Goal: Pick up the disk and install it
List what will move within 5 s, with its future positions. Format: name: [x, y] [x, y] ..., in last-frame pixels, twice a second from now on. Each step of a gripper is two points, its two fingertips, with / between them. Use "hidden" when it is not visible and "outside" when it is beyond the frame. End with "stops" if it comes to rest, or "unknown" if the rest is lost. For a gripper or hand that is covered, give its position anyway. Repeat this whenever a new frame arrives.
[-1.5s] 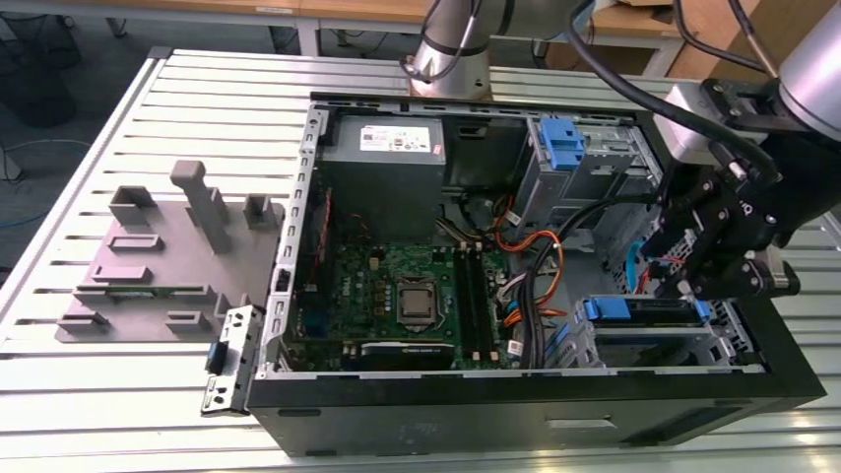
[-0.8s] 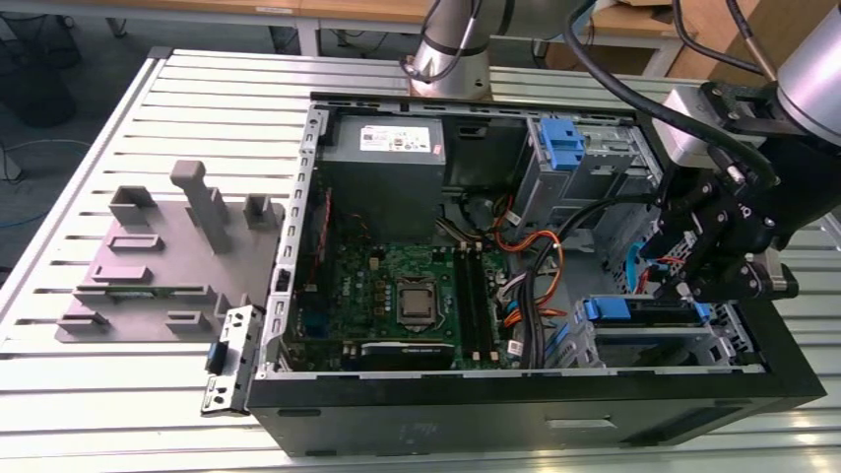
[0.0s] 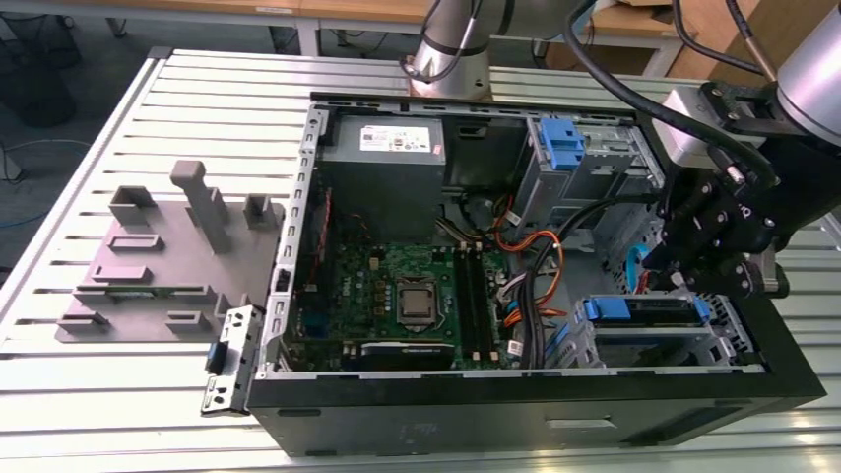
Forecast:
black robot gripper: [643, 264]/[652, 284] [644, 266]/[652, 283] [646, 269]/[653, 283] [648, 271]/[654, 282] [650, 274]/[654, 281] [651, 277]/[655, 284] [652, 282]/[656, 288] [653, 285]/[657, 291] stops

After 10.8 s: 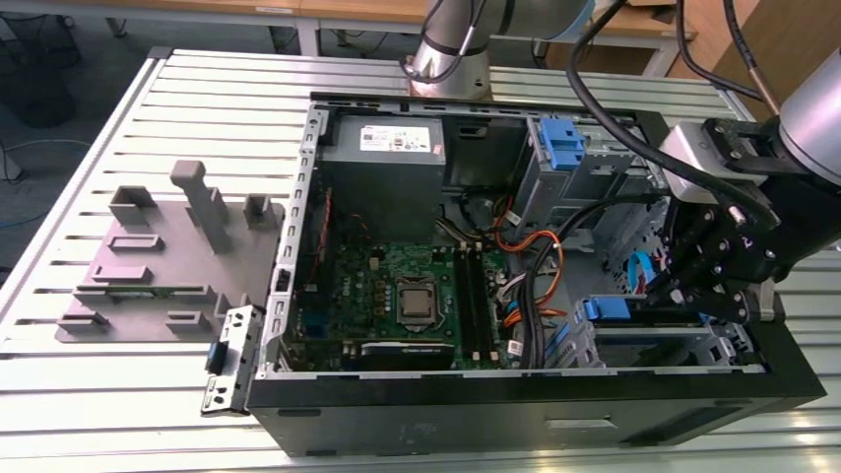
black robot gripper: [647, 292]/[650, 298] [646, 292]/[650, 299] [645, 293]/[649, 300] [644, 294]/[648, 300] [644, 294]/[648, 301] [644, 294]/[648, 301] [642, 292]/[649, 304] [643, 288]/[651, 304] [648, 283]/[656, 299] [654, 278]/[661, 294] [659, 273]/[666, 289]

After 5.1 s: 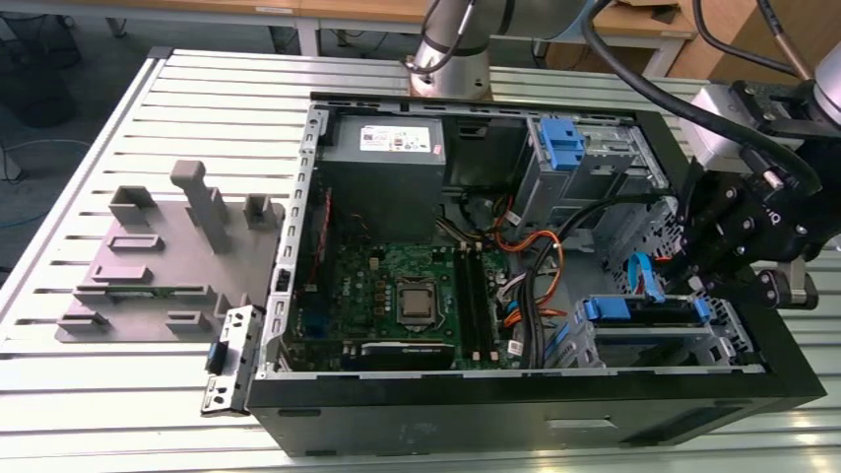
black robot gripper: [660, 272]/[668, 288] [661, 270]/[669, 286] [663, 269]/[671, 284] [665, 266]/[673, 282] [667, 262]/[675, 278] [670, 258]/[678, 274] [672, 254]/[680, 270] [678, 252]/[686, 268] [686, 251]/[691, 269] [693, 251]/[694, 271] [695, 253]/[695, 271]

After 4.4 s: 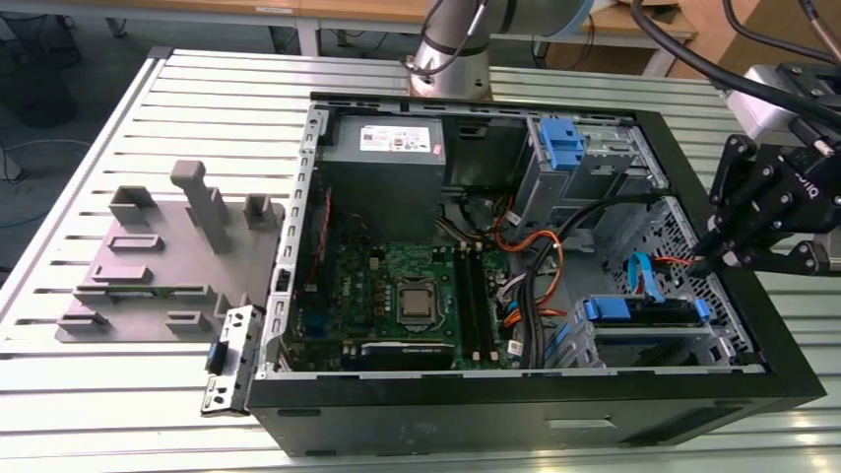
black robot gripper: [692, 251]/[694, 271] [695, 253]/[695, 271] [696, 254]/[695, 271] [695, 255]/[694, 272] [693, 256]/[694, 272] [692, 257]/[693, 273] [691, 258]/[692, 273] [692, 259]/[692, 273] [687, 259]/[688, 275] [682, 261]/[683, 277] [682, 266]/[683, 281]

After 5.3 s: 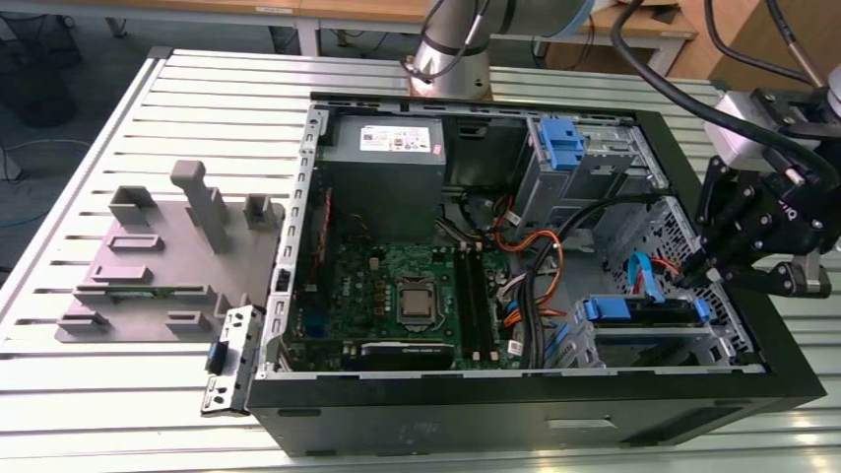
black robot gripper: [682, 269]/[683, 284] [684, 277]/[687, 290] [686, 283]/[688, 295] [684, 286]/[687, 298] [683, 287]/[687, 300] [682, 287]/[686, 302] [680, 286]/[687, 305] stops

